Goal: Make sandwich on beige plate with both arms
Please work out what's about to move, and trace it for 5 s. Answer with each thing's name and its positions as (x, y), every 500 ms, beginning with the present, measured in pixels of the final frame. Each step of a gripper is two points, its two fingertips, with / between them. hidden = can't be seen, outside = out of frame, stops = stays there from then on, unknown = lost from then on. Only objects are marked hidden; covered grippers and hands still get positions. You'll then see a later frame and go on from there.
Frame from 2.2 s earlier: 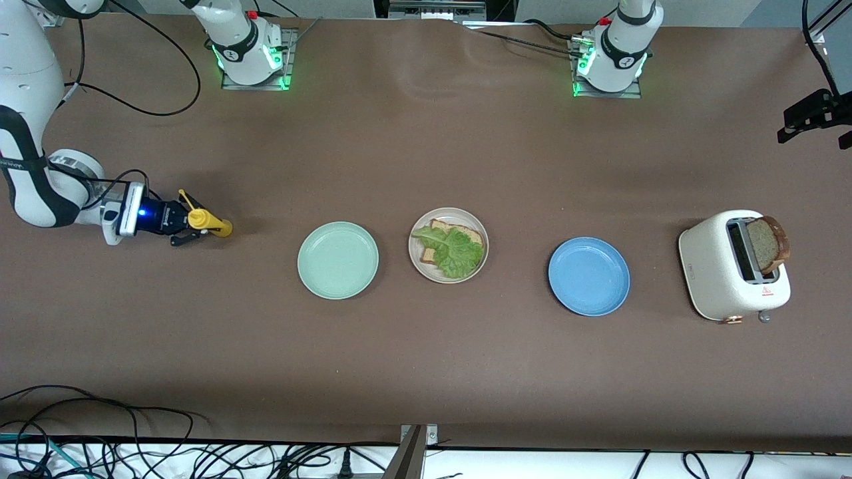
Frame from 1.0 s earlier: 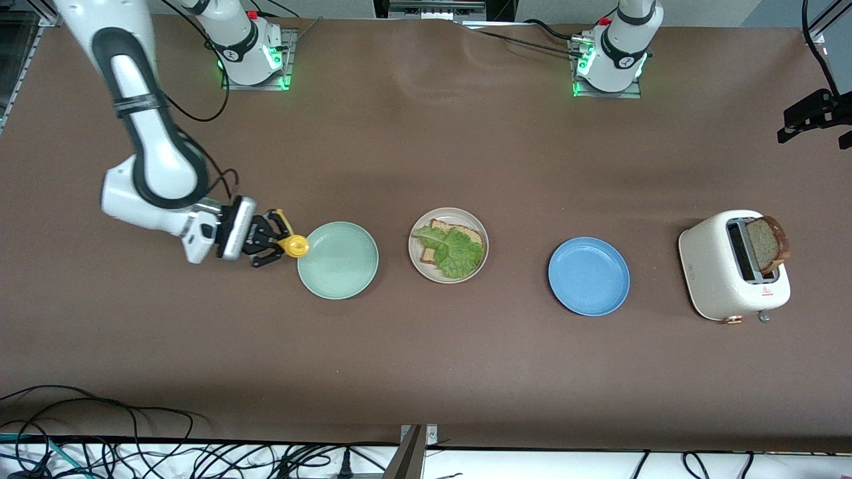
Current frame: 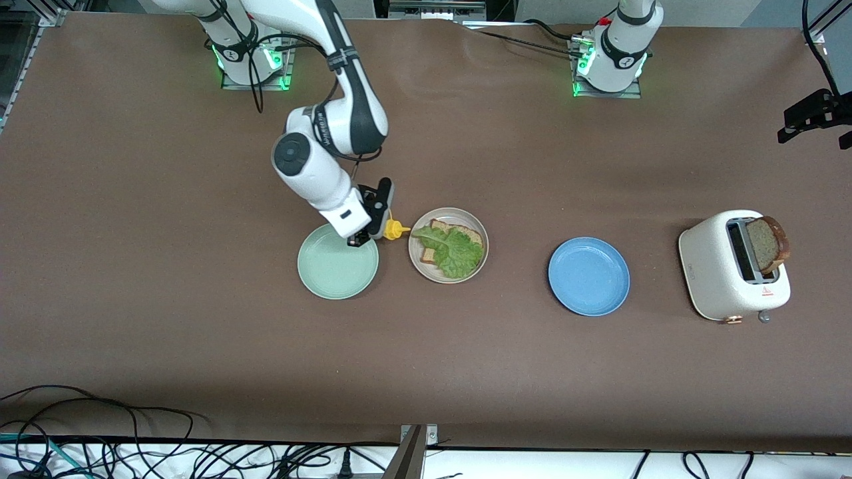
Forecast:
yellow mustard bottle: (381, 229) (366, 229) (368, 228) (371, 231) (353, 235) (296, 229) (220, 220) (189, 216) (180, 216) (174, 215) (182, 211)
robot's left gripper: (782, 138)/(839, 143) (782, 138)/(839, 143) (782, 138)/(839, 143) (782, 138)/(839, 143) (782, 138)/(839, 143) (782, 138)/(839, 143) (792, 139)/(849, 142) (800, 143)/outside (807, 154)/outside (797, 166)/(849, 166) (799, 208)/outside
robot's right gripper: (375, 234)/(375, 232) (369, 232)/(369, 230) (369, 230)/(369, 228) (372, 234)/(372, 232) (351, 237)/(352, 235) (292, 224)/(293, 222) (216, 217)/(217, 215) (190, 215)/(191, 213) (187, 216)/(189, 214) (184, 219)/(185, 217) (195, 217)/(196, 215)

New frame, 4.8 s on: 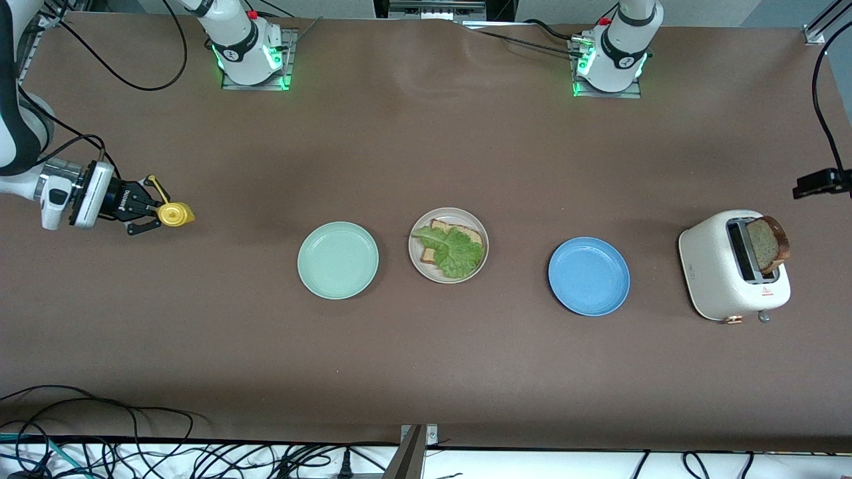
yellow mustard bottle: (174, 213) (197, 206) (207, 199) (216, 195) (220, 194) stops
slice of toast: (765, 245) (765, 245) (765, 245) (766, 245) (767, 240) (768, 230) (769, 220) (699, 219) (586, 207) (495, 199) (455, 205)
robot's left gripper: (797, 194)/(850, 193) (789, 230)/(840, 229) (767, 240)/(813, 240) (765, 241)/(794, 241) (775, 241)/(781, 241) (800, 225)/(805, 224) (807, 201)/(812, 201) (716, 209)/(720, 209) (602, 200)/(605, 202) (500, 192)/(502, 193) (448, 202)/(451, 203)
robot's right gripper: (188, 218)/(189, 216) (210, 212)/(211, 210) (225, 204)/(225, 203) (226, 197)/(226, 195) (232, 198)/(233, 196) (230, 208)/(232, 187) (215, 212)/(221, 179) (181, 204)/(186, 171) (127, 212)/(130, 174) (81, 211)/(89, 171) (36, 201)/(68, 169)

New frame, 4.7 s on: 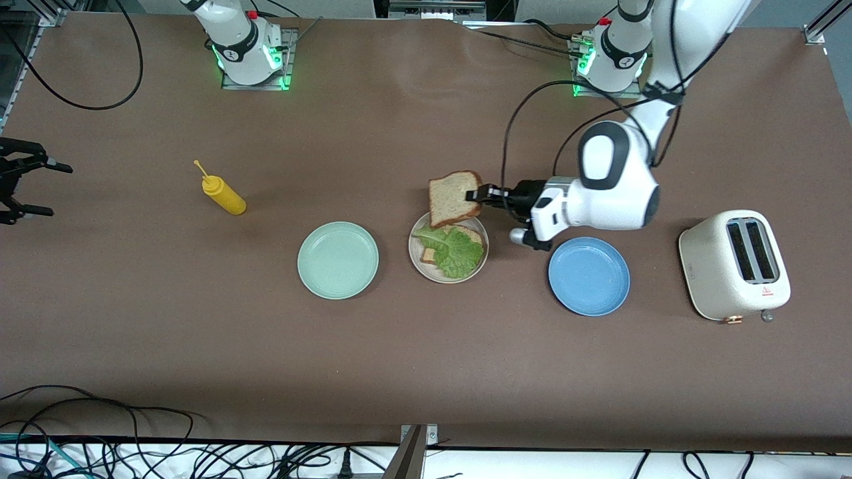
slice of toast: (455, 198) (455, 211) (454, 224) (454, 234) stops
robot's left gripper: (466, 196)/(468, 197) (447, 209)/(449, 210) (454, 220)/(457, 221) (470, 234)/(475, 235) (469, 240)/(484, 243) (480, 252)/(501, 255) (555, 278)/(573, 278) (625, 246)/(654, 256) (691, 193)/(737, 211) (762, 137)/(824, 154) (754, 128)/(820, 137)
robot's right gripper: (53, 210)/(71, 171) (34, 190)/(79, 170) (77, 193)/(126, 194) (109, 193)/(155, 202) (81, 191)/(126, 201) (72, 187)/(118, 192) (76, 184)/(122, 187) (69, 180)/(117, 184) (68, 178)/(115, 182) (62, 176)/(109, 181) (60, 176)/(108, 181)

